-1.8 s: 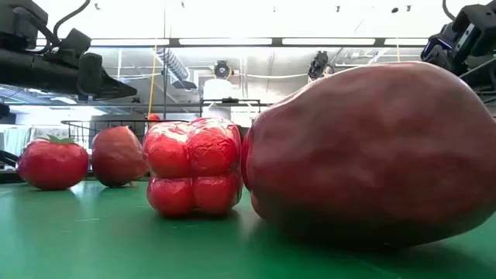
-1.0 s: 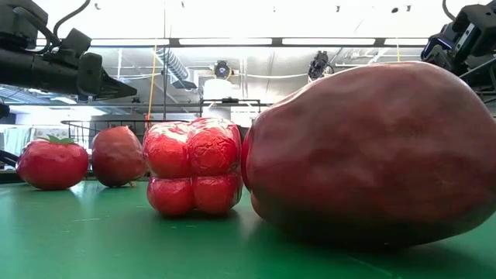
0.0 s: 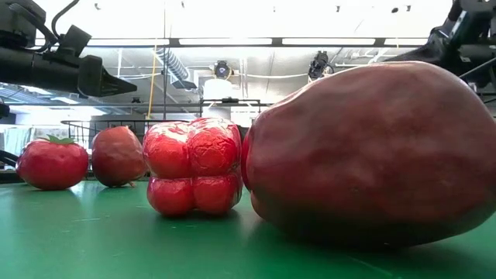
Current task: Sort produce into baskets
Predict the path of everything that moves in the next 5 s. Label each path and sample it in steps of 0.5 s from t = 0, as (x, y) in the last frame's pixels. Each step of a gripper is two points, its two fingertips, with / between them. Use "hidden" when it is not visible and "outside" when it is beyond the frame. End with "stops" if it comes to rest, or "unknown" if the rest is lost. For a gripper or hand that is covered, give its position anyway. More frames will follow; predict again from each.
robot's left gripper: (136, 89)/(137, 89) (136, 88)/(137, 87) (139, 82)/(139, 81) (137, 90)/(137, 89) (138, 98)/(135, 94) (139, 106)/(136, 104) (139, 107)/(136, 105) stops
robot's right gripper: (381, 64)/(380, 67) (374, 57)/(374, 62) (351, 22)/(353, 39) (372, 36)/(382, 51) (394, 80)/(403, 83) (412, 109)/(425, 106) (435, 150)/(448, 140) (476, 180)/(485, 166) (461, 162)/(466, 150) (355, 107)/(370, 109) (449, 119)/(443, 119)

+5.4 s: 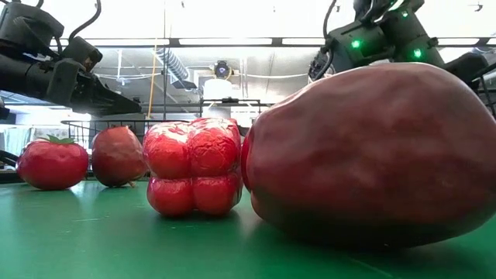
large red-yellow apple: (375, 156) (334, 160) (293, 164) (270, 166) stops
red bell pepper: (193, 167) (188, 168) (184, 169) stops
black wire basket: (460, 135) (443, 129) (425, 123) (417, 120) (432, 118) hidden hidden (430, 119) (430, 119) (431, 119) (435, 117)
robot's right gripper: (476, 144)/(457, 143) (406, 153)/(400, 148) (400, 136)/(393, 131) (356, 101)/(358, 100) (412, 48)/(408, 68) outside outside (469, 41)/(465, 55) outside outside outside

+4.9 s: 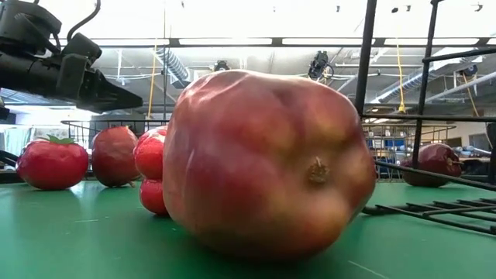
black wire basket: (432, 119) (445, 112) (451, 109) (450, 108) (449, 107) (444, 105) (425, 98) (407, 91) (411, 102) (429, 123) (442, 120)
dark red apple: (432, 165) (432, 165) (432, 165) (432, 165) (432, 165) (432, 165) (432, 165) (432, 165) (430, 166) (438, 166) (443, 167)
robot's left gripper: (142, 104)/(140, 101) (142, 104)/(141, 99) (141, 105)/(142, 100) (139, 112)/(140, 107) (139, 121)/(139, 117) (138, 130)/(139, 127) (138, 130)/(139, 126) stops
robot's right gripper: outside outside outside outside outside outside outside outside outside/(494, 53) outside outside

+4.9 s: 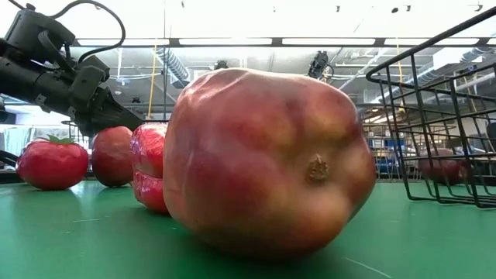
black wire basket: (442, 120) (442, 120) (450, 120) (460, 125) (465, 128) (465, 128) (464, 128) (474, 127) (481, 126) stops
dark red apple: (443, 167) (442, 167) (440, 167) (438, 167) (441, 167) (442, 167) (440, 167) (439, 166) (438, 166) (437, 166) (432, 166)
robot's left gripper: (139, 128)/(140, 123) (139, 128)/(140, 123) (137, 132)/(139, 128) (137, 133)/(139, 128) (139, 130)/(141, 124) (138, 131)/(140, 126) (136, 135)/(138, 130) (136, 137)/(138, 132) (146, 114)/(148, 106) (138, 132)/(140, 127) (138, 133)/(139, 128)
robot's right gripper: outside (359, 30)/(359, 34) (481, 22)/(478, 25) outside outside (395, 53)/(395, 53) (408, 93)/(408, 93) (465, 97)/(465, 97) (399, 86)/(407, 83) (429, 136)/(448, 126) (425, 164)/(450, 154)

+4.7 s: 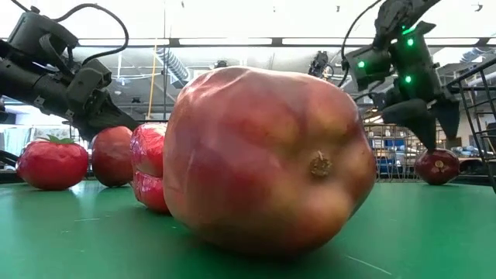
dark red apple: (437, 167) (429, 166) (419, 166) (414, 166) (419, 166) (420, 166) (419, 166) (414, 166) (402, 159) (380, 118) (359, 78)
bronze wire basket: (384, 153) (383, 148) (383, 147) (384, 150) (383, 151) (382, 151) (380, 152) (375, 151) (369, 151) stops
robot's left gripper: (138, 133)/(139, 128) (138, 133)/(139, 128) (138, 134)/(139, 129) (138, 134)/(139, 129) (138, 134)/(139, 129) (137, 135)/(139, 130) (137, 134)/(139, 130) (137, 134)/(139, 130) (137, 134)/(139, 129) (138, 133)/(140, 128) (143, 121)/(145, 116)
robot's right gripper: (433, 152)/(454, 140) (425, 169)/(451, 159) (421, 162)/(444, 162) (432, 131)/(451, 144) (372, 128)/(390, 139) (384, 122)/(401, 127) (406, 151)/(425, 150) (399, 169)/(418, 168) (407, 182)/(423, 179) (404, 157)/(416, 165) (330, 64)/(343, 77)

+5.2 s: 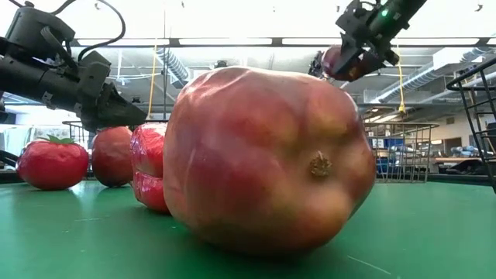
dark red apple: (350, 62) hidden hidden hidden (370, 165) stops
robot's left gripper: (143, 121)/(145, 116) (145, 118)/(147, 111) (147, 110)/(149, 102) (146, 110)/(149, 103) (143, 121)/(146, 115) (143, 117)/(147, 112) (148, 100)/(152, 95) (151, 96)/(152, 90) (155, 79)/(152, 70) (144, 111)/(136, 98) (131, 150)/(122, 137)
robot's right gripper: (332, 73)/(348, 81) (325, 71)/(330, 83) (294, 106)/(292, 104) (292, 133)/(291, 133) (303, 155)/(296, 155) (298, 147)/(293, 146) (302, 82)/(303, 81) (314, 67)/(329, 66) (274, 73)/(290, 78) (249, 71)/(264, 84) (251, 80)/(267, 92)

